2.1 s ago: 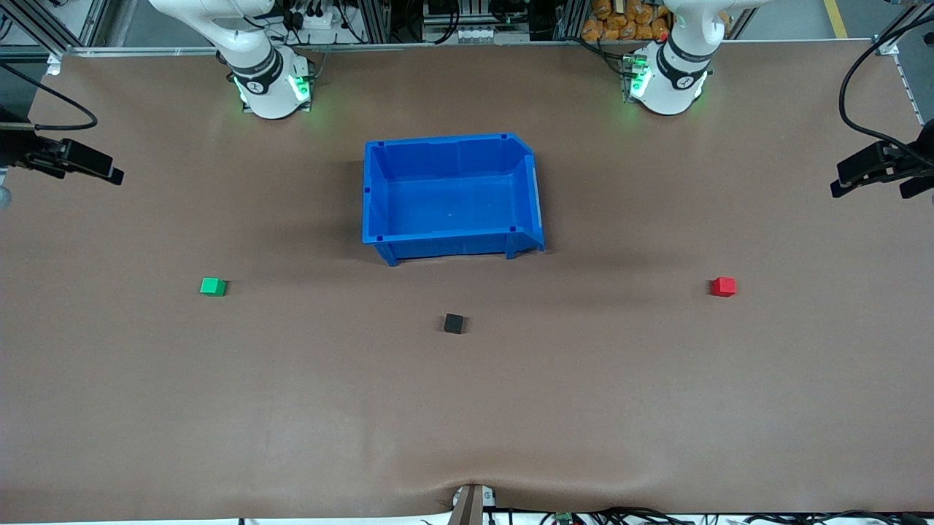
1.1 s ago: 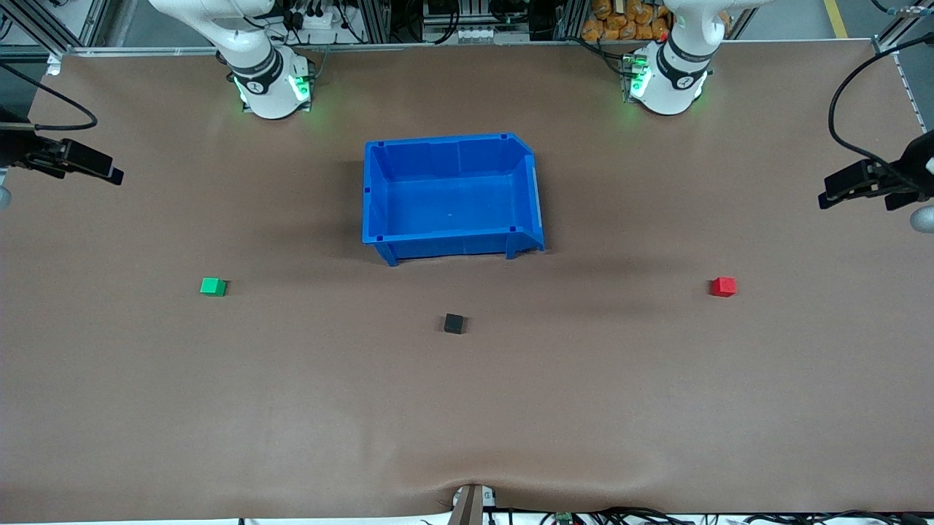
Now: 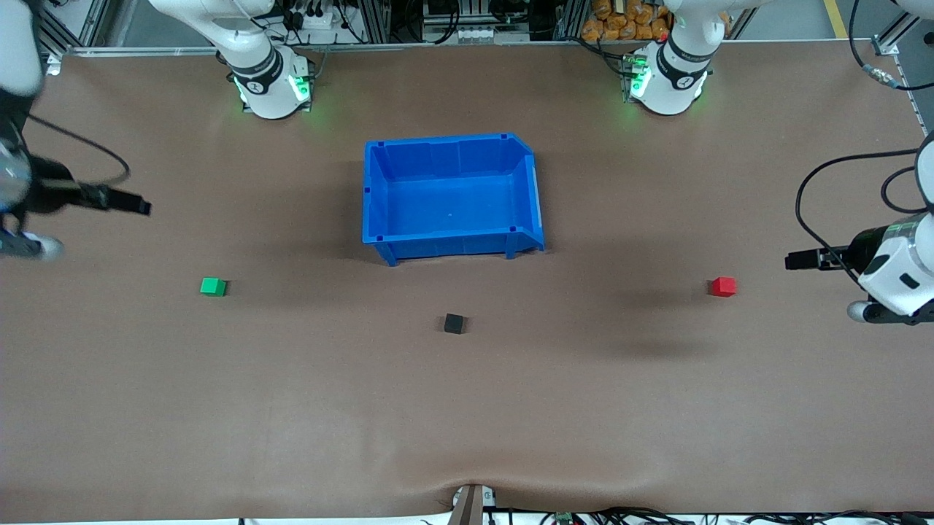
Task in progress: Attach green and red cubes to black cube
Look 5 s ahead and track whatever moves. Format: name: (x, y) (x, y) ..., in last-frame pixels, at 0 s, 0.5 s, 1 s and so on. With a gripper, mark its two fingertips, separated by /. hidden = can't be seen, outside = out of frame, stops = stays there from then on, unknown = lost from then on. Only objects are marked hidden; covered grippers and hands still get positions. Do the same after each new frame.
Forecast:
red cube: (722, 287) (722, 287) (722, 287) (722, 287) (722, 287) (722, 287) (722, 287) (720, 290) (716, 304) (654, 314) (579, 321)
robot's left gripper: (792, 266)/(844, 263) (768, 288)/(815, 279) (739, 310)/(783, 307) (714, 307)/(754, 307) (707, 298)/(745, 297) (713, 296)/(737, 296) (716, 295)/(735, 296) (715, 296)/(732, 296) (718, 315)/(735, 315) (649, 325)/(663, 318) (579, 331)/(590, 319)
robot's right gripper: (103, 206)/(152, 212) (142, 251)/(185, 258) (152, 272)/(192, 280) (175, 287)/(212, 291) (191, 288)/(226, 292) (197, 285)/(231, 289) (207, 284)/(228, 286) (210, 284)/(224, 285) (207, 284)/(221, 285) (190, 288)/(205, 284) (208, 305)/(221, 294)

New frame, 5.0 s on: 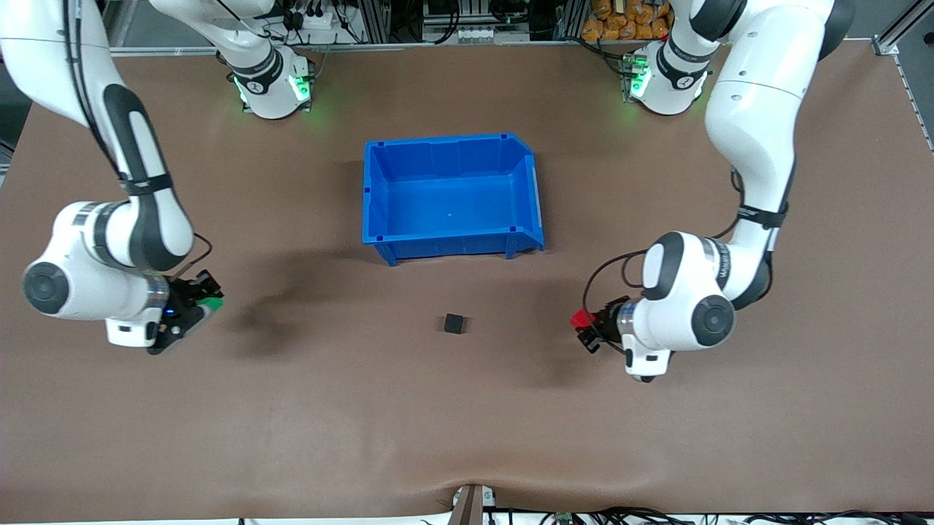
red cube: (581, 321) (540, 318) (507, 321) (490, 324) (479, 325) (473, 324) (469, 324) stops
robot's left gripper: (582, 331)/(593, 319) (543, 329)/(550, 314) (511, 332)/(515, 317) (494, 331)/(497, 316) (487, 337)/(490, 322) (478, 336)/(481, 320) (476, 334)/(478, 318) (474, 332)/(474, 316) (471, 335)/(472, 305) (487, 342)/(491, 304) (518, 346)/(527, 307)
robot's right gripper: (205, 304)/(218, 293) (261, 315)/(271, 300) (296, 317)/(303, 301) (304, 315)/(310, 299) (304, 316)/(311, 300) (306, 318)/(313, 302) (318, 318)/(324, 302) (339, 325)/(344, 309) (388, 320)/(392, 305) (399, 324)/(403, 309) (412, 323)/(416, 308)

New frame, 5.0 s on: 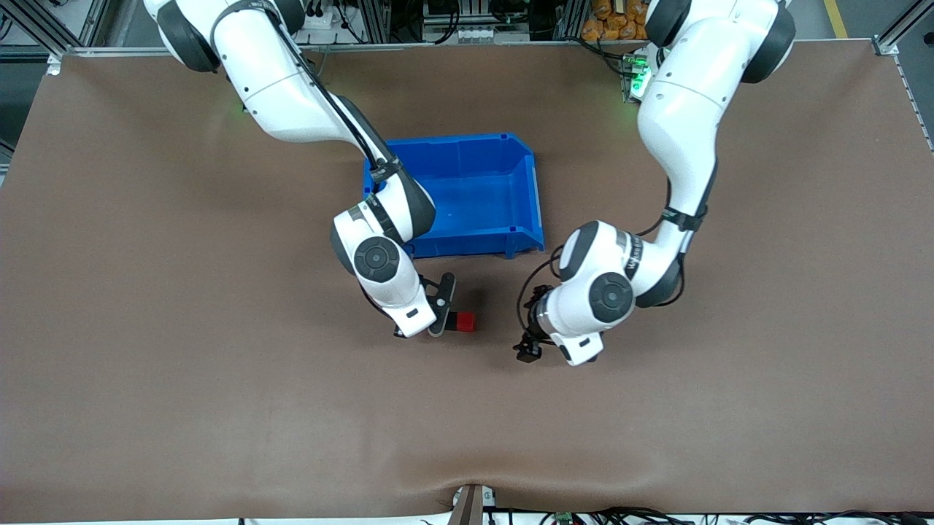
robot's left gripper: (521, 346)/(531, 307) (549, 353)/(564, 315) (587, 351)/(612, 317) (622, 352)/(652, 323) (647, 354)/(683, 330) (693, 347)/(734, 328) (746, 292)/(801, 282) (797, 220)/(861, 215) (820, 147)/(885, 140) (842, 155)/(908, 149) (839, 154)/(904, 148)
robot's right gripper: (414, 323)/(418, 308) (424, 325)/(428, 310) (426, 326)/(430, 311) (431, 325)/(434, 310) (430, 336)/(438, 300) (420, 337)/(430, 300) (371, 335)/(396, 300) (251, 343)/(292, 311) (147, 288)/(195, 262) (84, 223)/(140, 212) (72, 178)/(128, 181)

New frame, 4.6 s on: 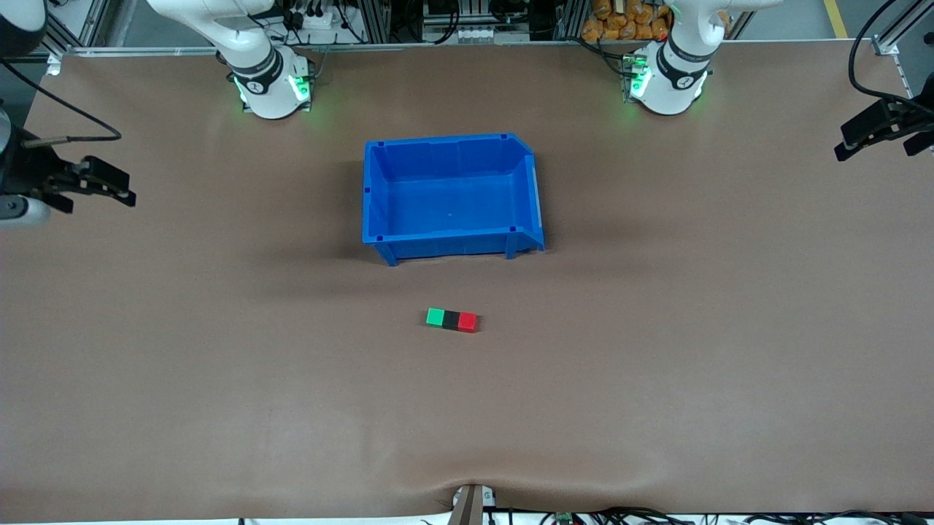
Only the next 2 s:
robot's right gripper: (76, 208)/(133, 202) (68, 175)/(124, 178) (54, 171)/(110, 178) stops

